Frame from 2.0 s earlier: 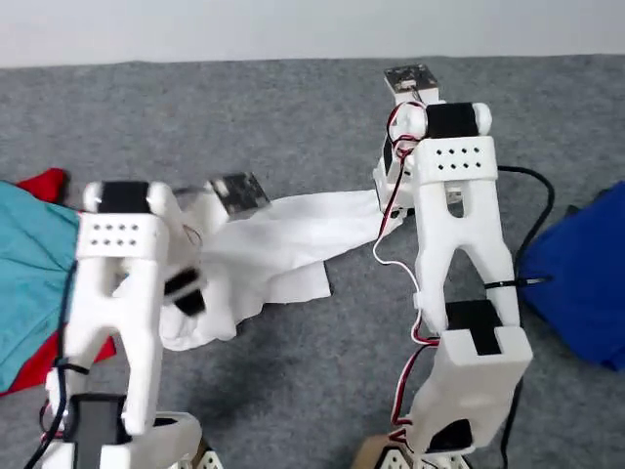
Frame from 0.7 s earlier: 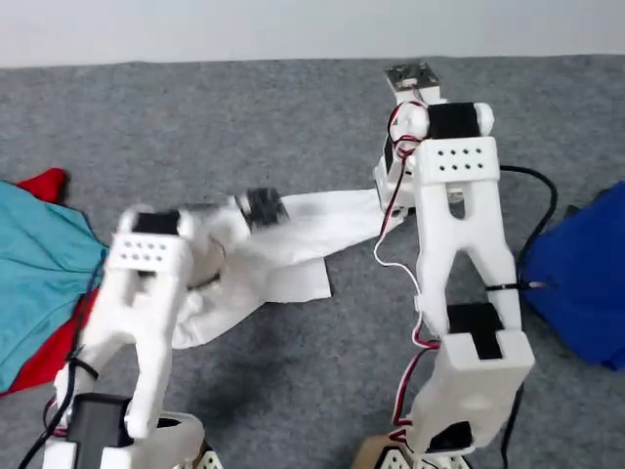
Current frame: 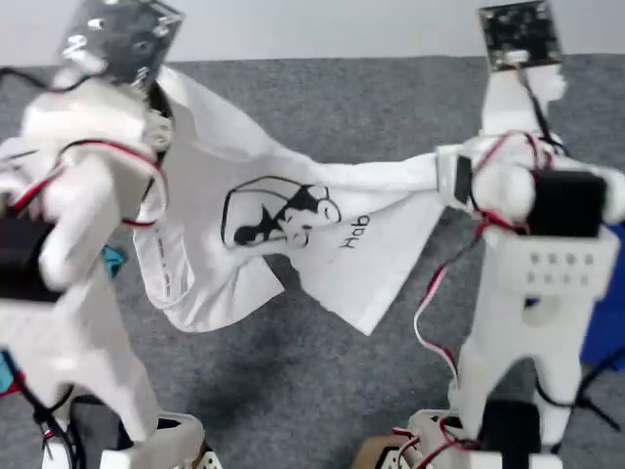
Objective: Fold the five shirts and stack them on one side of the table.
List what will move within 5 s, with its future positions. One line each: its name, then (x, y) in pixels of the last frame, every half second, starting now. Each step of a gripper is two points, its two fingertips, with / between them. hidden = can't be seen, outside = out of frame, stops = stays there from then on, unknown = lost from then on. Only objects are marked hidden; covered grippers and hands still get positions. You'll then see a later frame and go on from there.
white printed T-shirt: (270, 215) (257, 189) (264, 215) (256, 261) (280, 257) (305, 253) (324, 256) (325, 279) stops
left gripper: (156, 86)/(148, 80) (57, 41)/(45, 33) (16, 59)/(2, 49) outside outside outside (204, 104)/(186, 83) (206, 189)/(190, 164) (268, 194)/(254, 170) (319, 199)/(306, 178) (323, 201)/(315, 188)
right gripper: (475, 164)/(484, 163) (528, 170)/(542, 173) (558, 183)/(571, 187) (571, 228)/(605, 229) (547, 210)/(573, 210) (523, 192)/(541, 192) (497, 188)/(509, 188) (467, 234)/(483, 232) (460, 251)/(476, 247) (454, 264)/(471, 260) (455, 265)/(471, 261)

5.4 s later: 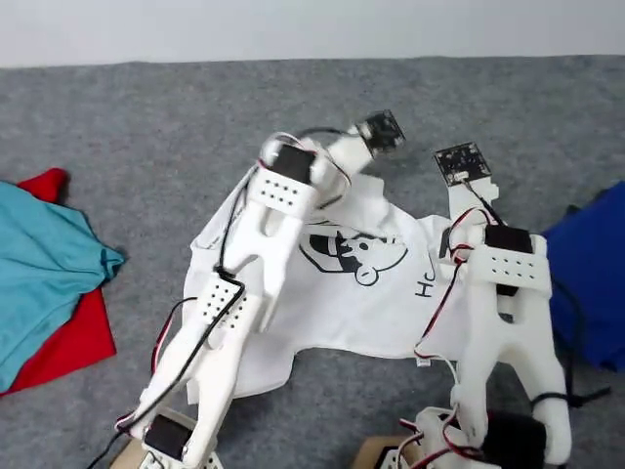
left gripper: (326, 203)/(321, 196) (300, 170)/(295, 164) (282, 193)/(276, 178) (290, 187)/(279, 171) (334, 210)/(318, 191) (335, 214)/(327, 205) (317, 186)/(311, 179) (279, 201)/(275, 190) (292, 210)/(282, 193) (331, 221)/(318, 203) (338, 218)/(332, 209)
right gripper: (455, 266)/(472, 262) (450, 284)/(463, 280) (444, 308)/(454, 304) (440, 316)/(450, 312) (439, 318)/(449, 314) (439, 318)/(449, 314) (439, 322)/(448, 318) (438, 334)/(447, 330) stops

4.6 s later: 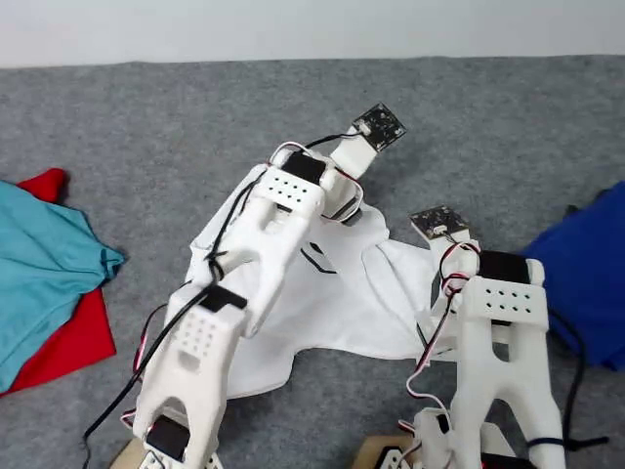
white printed T-shirt: (316, 283) (316, 283) (316, 281) (314, 287) (314, 293) (315, 296) (317, 298) (318, 300) stops
left gripper: (340, 224)/(326, 206) (338, 217)/(333, 210) (322, 192)/(317, 186) (296, 208)/(291, 201) (232, 270)/(228, 262) (221, 293)/(217, 280) (210, 317)/(206, 299) (201, 331)/(196, 311) (198, 311)/(193, 303) stops
right gripper: (437, 336)/(447, 332) (437, 336)/(447, 332) (437, 336)/(447, 332) (437, 336)/(447, 332) (437, 336)/(447, 332) (441, 327)/(451, 323) (444, 318)/(454, 314) (449, 301)/(459, 297) (458, 261)/(468, 257) (465, 271)/(475, 267) (468, 295)/(478, 291)

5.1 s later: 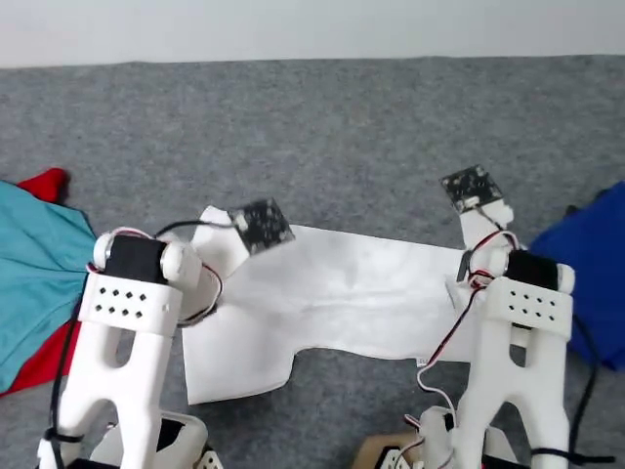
white printed T-shirt: (322, 299) (322, 281) (322, 267) (322, 280) (321, 293) (321, 296) stops
left gripper: (202, 315)/(197, 307) (215, 193)/(209, 187) (233, 148)/(228, 141) (223, 206)/(219, 199) (212, 265)/(211, 257) (213, 280)/(212, 273) (223, 300)/(223, 288) (224, 313)/(224, 295) (222, 315)/(223, 297) (205, 329)/(206, 310) (201, 362)/(204, 339)
right gripper: (469, 300)/(478, 296) (489, 220)/(499, 218) (490, 214)/(500, 212) (476, 261)/(486, 259) (462, 309)/(472, 305) (464, 326)/(474, 322) (470, 332)/(480, 329) (470, 333)/(481, 329) (469, 333)/(481, 329) (472, 322)/(491, 319) (472, 323)/(491, 320)

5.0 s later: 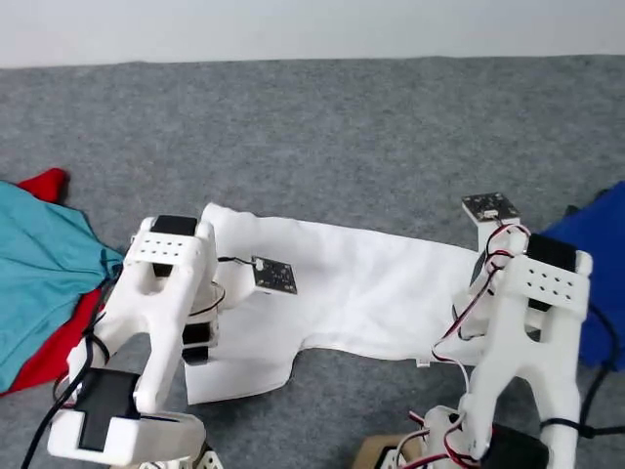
left gripper: (201, 362)/(204, 339) (201, 370)/(204, 339) (209, 321)/(204, 293) (223, 232)/(204, 216) (234, 224)/(214, 215) (226, 207)/(215, 202) (234, 204)/(217, 197) (124, 200)/(103, 198) outside outside outside
right gripper: (472, 323)/(491, 320) (470, 328)/(493, 323) (458, 305)/(482, 301) (438, 267)/(463, 265) (429, 274)/(449, 272) (435, 262)/(449, 260) (445, 260)/(465, 259) (382, 288)/(401, 282) (289, 342)/(298, 326) (260, 407)/(265, 388) (264, 410)/(269, 393)

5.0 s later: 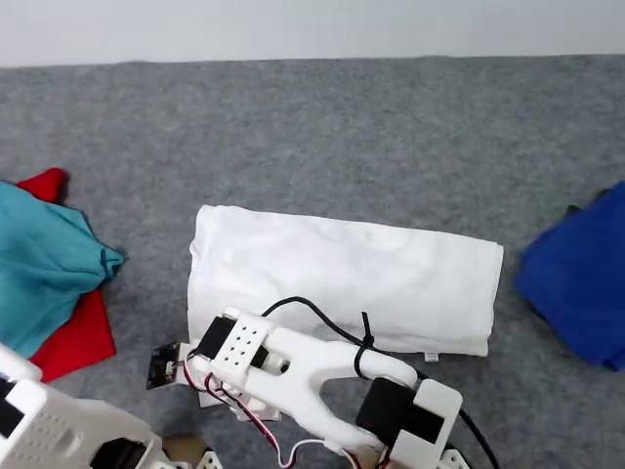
white printed T-shirt: (325, 291) (325, 293) (325, 295) (328, 290) (334, 285) (340, 280) stops
right gripper: (264, 410)/(269, 393) (269, 396)/(271, 386) (269, 396)/(271, 388) (268, 343)/(271, 335) (281, 307)/(286, 300) (295, 271)/(301, 265) (292, 274)/(304, 262) (246, 307)/(258, 291) (246, 296)/(253, 287) (257, 279)/(264, 271) (263, 282)/(270, 274)

